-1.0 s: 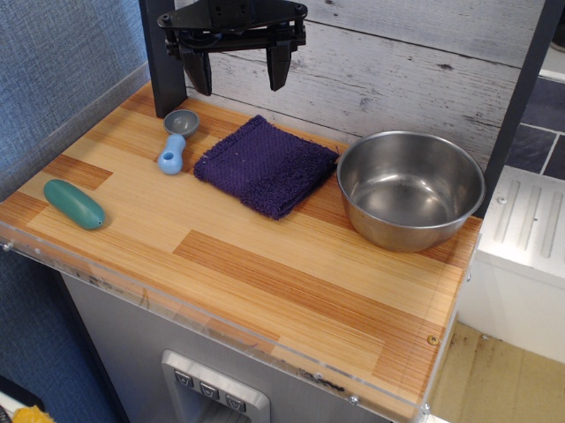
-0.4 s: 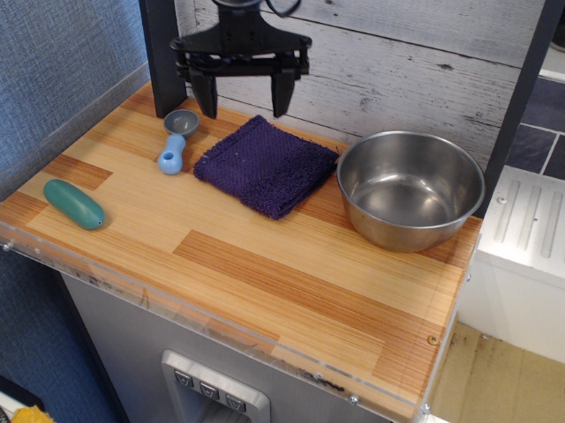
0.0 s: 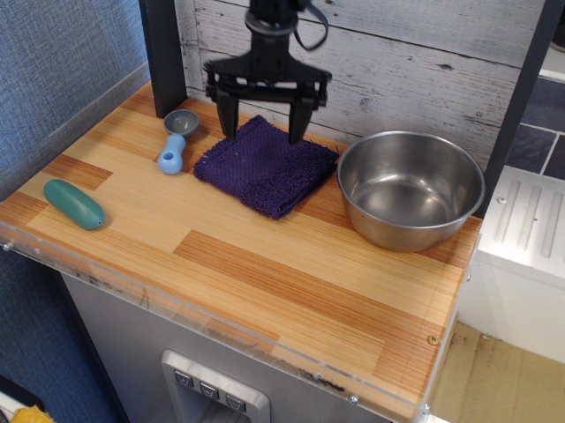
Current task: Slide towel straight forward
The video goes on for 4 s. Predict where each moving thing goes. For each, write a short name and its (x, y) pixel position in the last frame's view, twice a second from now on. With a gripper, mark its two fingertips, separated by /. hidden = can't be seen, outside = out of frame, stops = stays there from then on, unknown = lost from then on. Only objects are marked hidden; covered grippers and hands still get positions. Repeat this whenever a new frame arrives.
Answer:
purple towel: (266, 167) (266, 167) (265, 167) (250, 175) (230, 189) (214, 220) (199, 248) stops
black robot gripper: (230, 140)/(294, 145) (231, 156)/(292, 161) (228, 168)/(286, 173) (212, 178)/(270, 179) (192, 194)/(250, 193) (173, 223)/(235, 224) (154, 252)/(220, 254) (168, 201)/(238, 198) (169, 187)/(241, 184)

